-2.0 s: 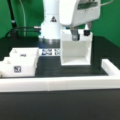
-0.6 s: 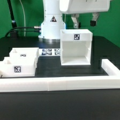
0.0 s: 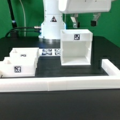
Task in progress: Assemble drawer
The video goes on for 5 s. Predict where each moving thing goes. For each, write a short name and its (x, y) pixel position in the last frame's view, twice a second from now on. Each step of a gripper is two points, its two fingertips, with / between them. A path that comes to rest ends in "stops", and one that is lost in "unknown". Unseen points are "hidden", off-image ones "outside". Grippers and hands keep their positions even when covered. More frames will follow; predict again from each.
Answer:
white drawer housing: (76, 47) (76, 47) (76, 47) (76, 47) (76, 47) (76, 47) (76, 48) (83, 54) (84, 55) (79, 55) (79, 54)
gripper: (78, 28)/(91, 26) (79, 26)/(95, 26) (79, 27)/(95, 27) (80, 33)/(97, 32) (85, 35)/(94, 34) (89, 35)/(90, 35) (89, 35)/(90, 35) (96, 40)/(97, 40) (98, 40)/(99, 40) (95, 41)/(96, 41) (96, 41)/(97, 41)

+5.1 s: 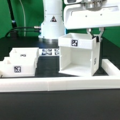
white drawer housing: (79, 54) (83, 54) (87, 53) (91, 54) (94, 56) (96, 58) (97, 59) stops
gripper: (96, 42)/(97, 42) (98, 42)/(99, 42) (97, 43)/(98, 43) (96, 43)/(97, 43) (99, 45)/(99, 45) (104, 48)/(104, 48) (103, 47)/(106, 49) (101, 44)/(110, 47) (92, 30)/(105, 28) (85, 34)/(102, 33) (65, 34)/(86, 31)

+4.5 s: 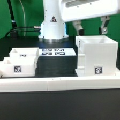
gripper: (85, 34)/(102, 33) (65, 34)/(86, 31) (58, 36)/(80, 32) (36, 41)/(56, 39) (36, 42)/(57, 40) (31, 51)/(50, 50) (31, 51)/(50, 50) (23, 59)/(42, 58) (22, 61)/(41, 60) (25, 66)/(43, 66) (23, 67)/(42, 66)

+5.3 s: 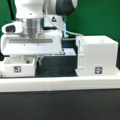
white drawer with knob: (19, 67) (18, 66) (22, 62) (24, 60) (29, 60) (35, 61) (41, 62) (47, 63) (54, 65) (54, 66) (57, 67)
gripper: (29, 66)/(36, 66) (33, 67)/(34, 66) (36, 64)/(37, 64) (39, 59)/(40, 59) (40, 58)/(41, 58) (40, 59)/(41, 59) (41, 59)/(41, 59) (42, 60)/(42, 60) (47, 61)/(47, 61) (48, 62)/(48, 62) (52, 64)/(52, 63)

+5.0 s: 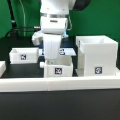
white drawer with knob: (57, 67) (60, 67) (61, 67) (61, 67) (63, 68) (67, 69) (69, 69) (69, 69) (70, 69) (73, 69) (74, 70)
gripper: (52, 64)/(52, 63) (55, 64)/(55, 64) (55, 64)/(55, 64) (56, 65)/(56, 64) (57, 65)/(57, 65) (60, 66)/(60, 66) (62, 67)/(62, 66) (62, 67)/(62, 66) (63, 66)/(63, 66) (64, 66)/(64, 66) (65, 66)/(65, 66)

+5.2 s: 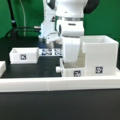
white drawer with knob: (74, 70) (74, 70) (74, 70) (74, 70) (74, 70) (78, 69) (87, 69) (91, 68) stops
gripper: (65, 67)/(65, 65) (66, 60)/(64, 54) (51, 59)/(50, 52) (45, 62)/(44, 55) (44, 67)/(43, 59) (55, 71)/(53, 62) (65, 70)/(64, 61) (69, 69)/(68, 60) (55, 58)/(56, 50) (49, 54)/(51, 47) (41, 51)/(46, 45)

